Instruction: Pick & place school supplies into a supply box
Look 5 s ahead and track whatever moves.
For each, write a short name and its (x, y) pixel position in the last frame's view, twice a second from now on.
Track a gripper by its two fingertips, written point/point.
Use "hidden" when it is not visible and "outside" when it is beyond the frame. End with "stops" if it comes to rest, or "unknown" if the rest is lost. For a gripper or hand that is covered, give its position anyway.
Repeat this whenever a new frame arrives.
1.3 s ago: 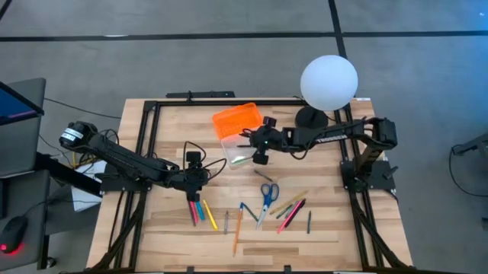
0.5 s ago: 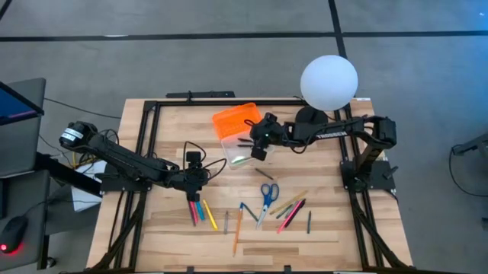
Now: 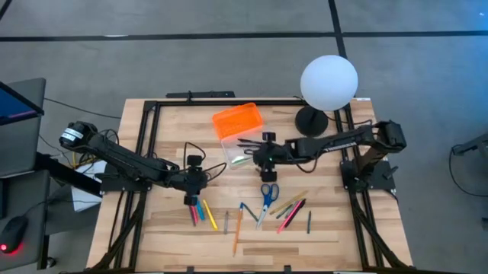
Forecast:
yellow marker: (210, 215) (210, 215) (210, 215) (210, 215) (214, 213) (219, 205) (220, 198) stops
gray pen: (226, 222) (226, 222) (226, 222) (226, 222) (229, 222) (236, 221) stops
robot's left gripper: (208, 178)/(208, 186) (211, 205)/(207, 212) (212, 207)/(208, 213) (213, 209)/(208, 215) (215, 205)/(213, 210) (216, 200)/(216, 201) (217, 194)/(216, 196) (216, 194)/(215, 196) (219, 193)/(216, 200) (221, 195)/(219, 201) (219, 196)/(219, 197)
robot's right gripper: (256, 160)/(256, 155) (268, 190)/(267, 185) (278, 203)/(278, 198) (284, 207)/(284, 202) (284, 206)/(284, 201) (282, 208)/(282, 203) stops

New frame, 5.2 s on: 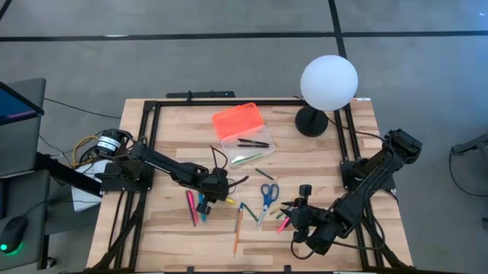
yellow marker: (220, 197) (227, 179) (235, 161) (243, 143) (246, 142) (241, 148) stops
robot's left gripper: (219, 196)/(219, 197) (224, 191)/(224, 192) (235, 175)/(235, 176) (243, 144)/(243, 146) (247, 141)/(247, 143) (247, 140)/(247, 145) (236, 154)/(235, 159) (218, 182)/(216, 187) (206, 179)/(204, 185) stops
robot's right gripper: (281, 209)/(282, 204) (281, 209)/(282, 204) (281, 209)/(282, 204) (281, 209)/(282, 204) (281, 209)/(282, 204) (281, 208)/(282, 203) (282, 197)/(283, 192) (267, 182)/(268, 177) (263, 173)/(264, 169) (263, 173)/(265, 169) (261, 178)/(262, 174)

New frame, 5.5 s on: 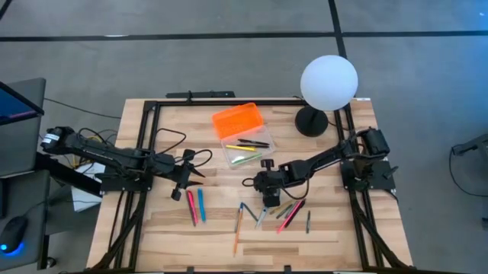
dark green pen: hidden hidden hidden hidden hidden (252, 179) (249, 160) (248, 148) (248, 145) stops
robot's left gripper: (205, 178)/(203, 183) (205, 178)/(203, 183) (205, 178)/(203, 183) (205, 178)/(203, 183) (205, 178)/(203, 183) (205, 178)/(203, 183) (206, 175)/(205, 180) (207, 171)/(206, 176) (207, 171)/(206, 177) (202, 189)/(199, 194) (204, 202)/(201, 206)
robot's right gripper: (258, 187)/(258, 183) (264, 184)/(264, 181) (266, 182)/(266, 182) (262, 183)/(262, 183) (257, 181)/(257, 181) (248, 161)/(248, 161) (251, 144)/(251, 143) (251, 143)/(251, 141) (248, 148)/(249, 142) (248, 170)/(247, 164) (255, 199)/(253, 193)

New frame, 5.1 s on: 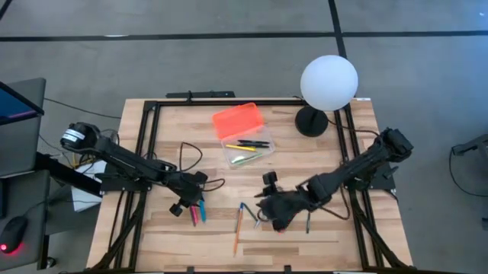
blue marker: (201, 205) (202, 205) (204, 203) (208, 198) (210, 192) (211, 188) stops
robot's left gripper: (204, 202)/(201, 207) (204, 202)/(201, 206) (205, 201)/(201, 205) (208, 200)/(205, 205) (210, 187)/(208, 192) (210, 182)/(209, 187) (209, 187)/(207, 191) (210, 185)/(209, 190) (208, 188)/(207, 192) (208, 188)/(207, 190) (209, 186)/(208, 188)
robot's right gripper: (257, 204)/(255, 197) (264, 217)/(262, 210) stops

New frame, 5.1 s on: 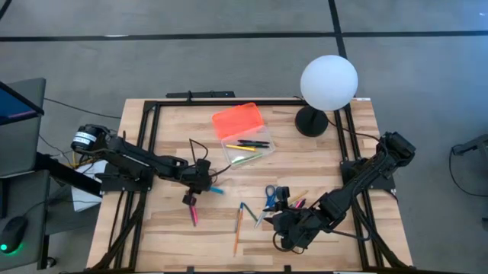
blue marker: (210, 188) (222, 173) (235, 158) (248, 142) (249, 142) (251, 154) stops
green pen: (251, 212) (251, 212) (251, 212) (251, 212) (251, 212) (251, 212) (251, 212) (251, 212) (251, 212) (250, 211) (246, 202)
robot's left gripper: (209, 186)/(208, 188) (220, 185)/(219, 187) (240, 147)/(240, 150) (247, 142)/(248, 144) (248, 141)/(248, 144) (248, 140)/(248, 146) (230, 165)/(228, 171) (215, 174)/(212, 181) stops
robot's right gripper: (265, 218)/(264, 211) (265, 218)/(264, 211) (264, 215)/(263, 208) (264, 211)/(264, 204) (265, 209)/(265, 202) (266, 206)/(266, 200) (273, 196)/(273, 190) stops

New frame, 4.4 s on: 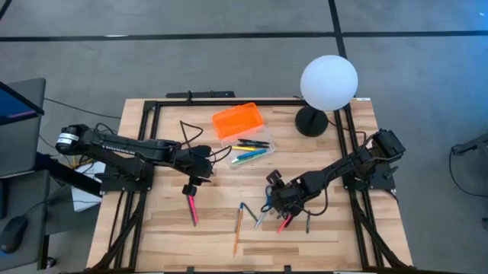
blue-handled scissors: (269, 204) (267, 201) (265, 199) (265, 196) (265, 195) (265, 195) (266, 195) (263, 184) (257, 160) (251, 149) (246, 141)
green pen: (251, 212) (247, 203) (245, 194) (244, 191) (243, 186) stops
robot's right gripper: (276, 197)/(272, 192) (275, 194)/(272, 190) (278, 193)/(276, 188) (280, 195)/(279, 189) (281, 195)/(280, 191) (281, 194)/(280, 191) (280, 194)/(279, 191) (279, 186)/(278, 182) (268, 157)/(267, 154) (261, 143)/(261, 140) (257, 142)/(257, 139)

